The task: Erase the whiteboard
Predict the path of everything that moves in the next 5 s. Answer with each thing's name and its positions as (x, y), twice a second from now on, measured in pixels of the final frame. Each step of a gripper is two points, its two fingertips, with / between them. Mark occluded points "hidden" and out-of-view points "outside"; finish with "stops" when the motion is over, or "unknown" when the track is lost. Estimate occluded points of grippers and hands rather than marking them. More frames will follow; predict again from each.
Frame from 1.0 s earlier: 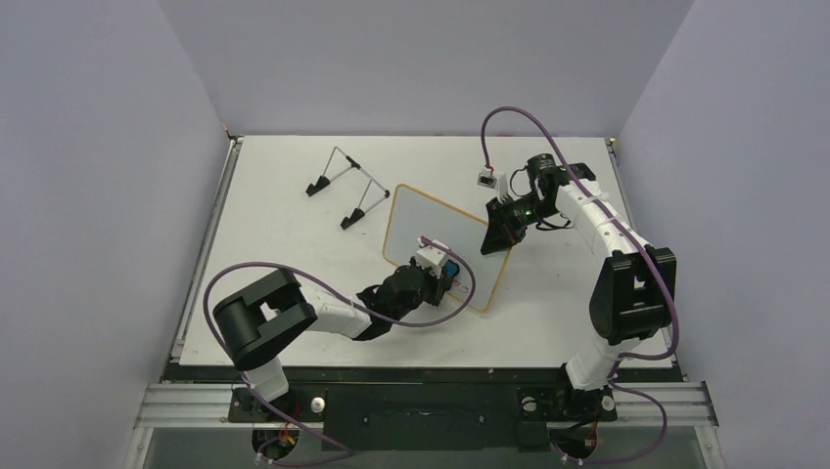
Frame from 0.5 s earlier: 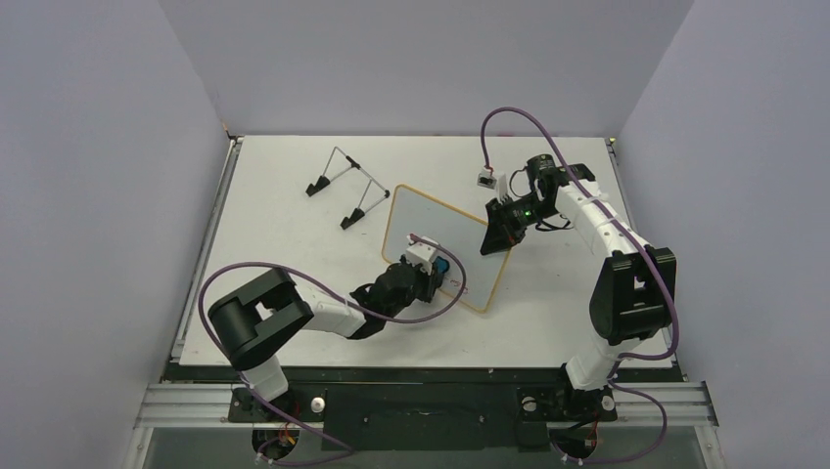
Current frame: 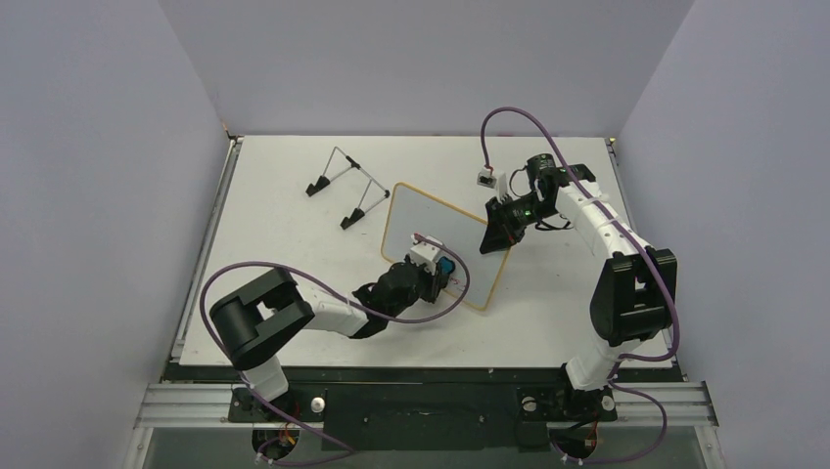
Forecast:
blue eraser: (444, 268) (455, 273) (453, 278) (457, 285) (436, 274) (447, 278) (464, 286) (458, 281) (467, 286) (475, 289) (447, 273)
robot's left gripper: (441, 270)/(447, 273) (450, 273)/(456, 277) (426, 269)/(432, 272) (453, 285)/(458, 289) (433, 276)/(439, 279) (443, 277)/(448, 281) (460, 287)/(466, 291) (466, 287)/(472, 291) (426, 276)/(431, 279) (468, 288)/(473, 292) (449, 278)/(455, 281)

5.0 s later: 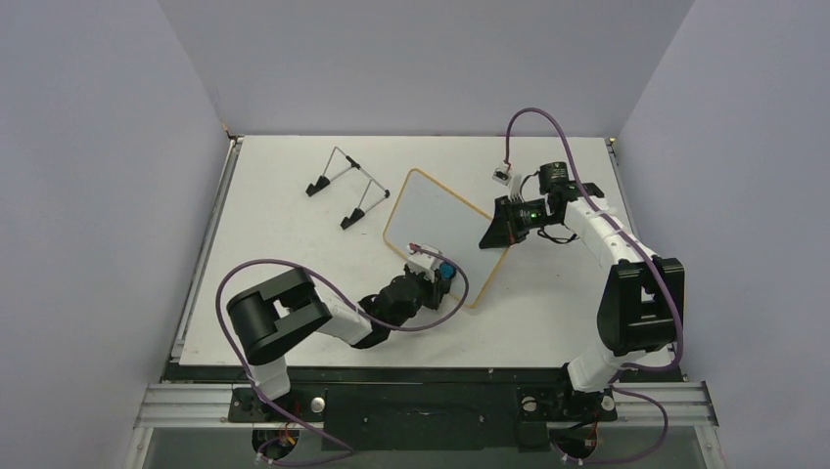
wood-framed whiteboard: (445, 237) (449, 238) (443, 239) (430, 231) (385, 181) (351, 148) (352, 169) stops
blue eraser: (445, 272) (468, 280) (390, 247) (325, 226) (330, 259) (333, 284) stops
robot's left gripper: (444, 276)/(450, 279) (463, 283)/(469, 287) (425, 244)/(431, 247) (330, 246)/(336, 245) (324, 288)/(334, 284) (311, 280)/(326, 273) (305, 281)/(323, 272) (300, 279)/(321, 269) (294, 257)/(316, 248) (284, 236)/(307, 230) (281, 237)/(305, 231)
robot's right gripper: (479, 245)/(480, 245) (482, 245)/(484, 244) (482, 249)/(483, 249) (475, 228)/(476, 227) (422, 166)/(423, 166) (378, 155)/(380, 154) (375, 167)/(377, 167) (373, 183)/(382, 180) (389, 172)/(412, 161) (502, 190)/(531, 174) (570, 214)/(606, 211)

